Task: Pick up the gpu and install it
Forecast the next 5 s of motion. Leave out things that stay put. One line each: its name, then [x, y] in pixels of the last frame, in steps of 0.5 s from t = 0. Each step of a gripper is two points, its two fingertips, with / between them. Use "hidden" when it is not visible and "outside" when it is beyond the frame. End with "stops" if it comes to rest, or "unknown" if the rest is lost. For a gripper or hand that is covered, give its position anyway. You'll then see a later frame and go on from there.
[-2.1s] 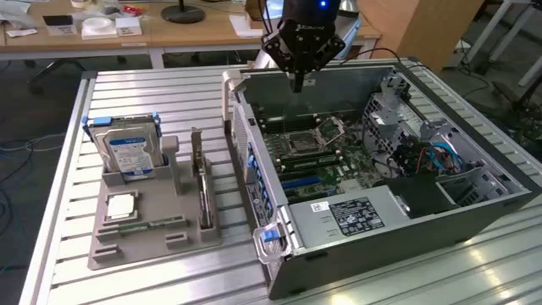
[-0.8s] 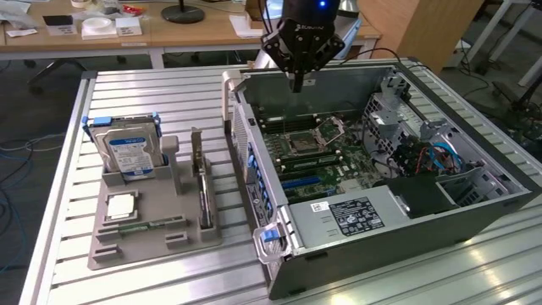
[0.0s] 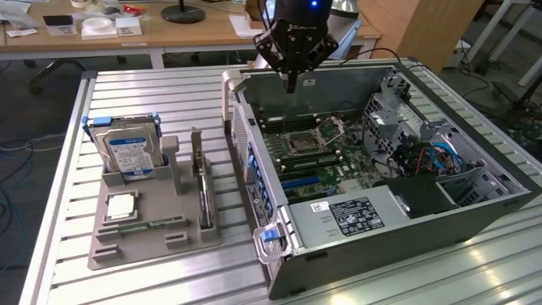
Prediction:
gripper: [288, 90]/[288, 90] [281, 91]/[281, 91] [274, 91]/[274, 91] [267, 91]/[267, 91] [261, 92]/[261, 92] [253, 92]/[253, 92] [245, 93]/[245, 93] [237, 93]/[237, 93] [230, 94]/[229, 94] [222, 94]/[222, 94] [213, 95]/[213, 95]

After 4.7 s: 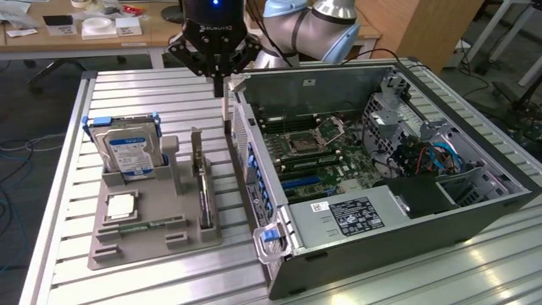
gripper: [218, 94]/[218, 94] [209, 95]/[209, 95] [202, 96]/[202, 96] [198, 96]/[197, 96] [197, 97]/[197, 97] [196, 101]/[196, 101] [197, 106]/[196, 106] [197, 112]/[196, 112] [197, 118]/[196, 118] [196, 123]/[195, 123] [193, 127]/[193, 128]

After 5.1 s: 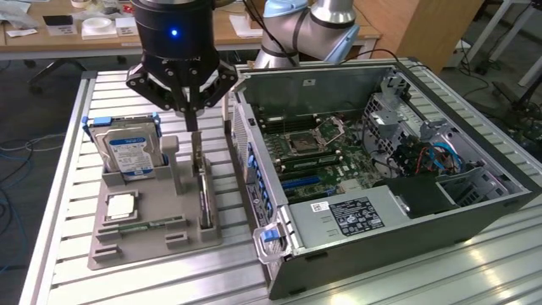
gripper: [193, 128]/[192, 128] [191, 131]/[191, 131] [190, 132]/[189, 132] [189, 133]/[189, 133] [189, 133]/[189, 133] [190, 133]/[188, 133] [198, 132]/[180, 133] [203, 131]/[175, 133] [203, 132]/[175, 134] [203, 136]/[176, 138] [204, 141]/[177, 143]

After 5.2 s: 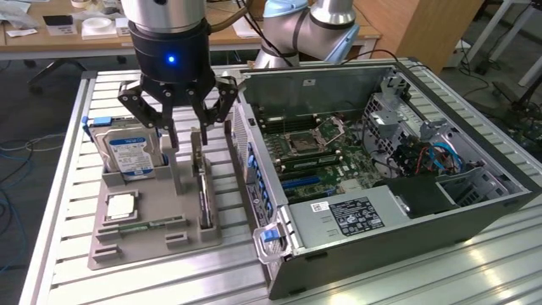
gripper: [204, 142]/[177, 144] [204, 144]/[177, 147] [204, 145]/[178, 147] [204, 148]/[178, 150] [205, 152]/[179, 154] [205, 156]/[180, 158] [205, 160]/[180, 162] [205, 163]/[181, 166] [206, 166]/[181, 168] stops

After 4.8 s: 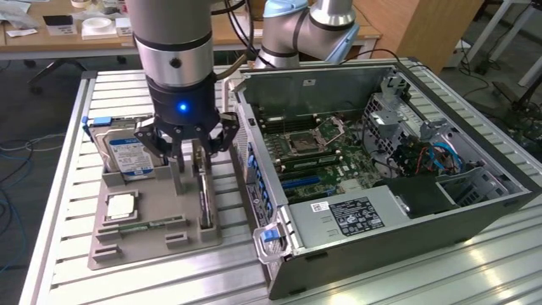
gripper: [208, 166]/[184, 169] [209, 170]/[185, 172] [209, 171]/[185, 173] [210, 171]/[186, 174] [212, 173]/[189, 175] [214, 174]/[191, 177] [214, 174]/[191, 177] [214, 177]/[191, 180] [214, 180]/[192, 183] [214, 183]/[192, 186] [214, 185]/[193, 188]

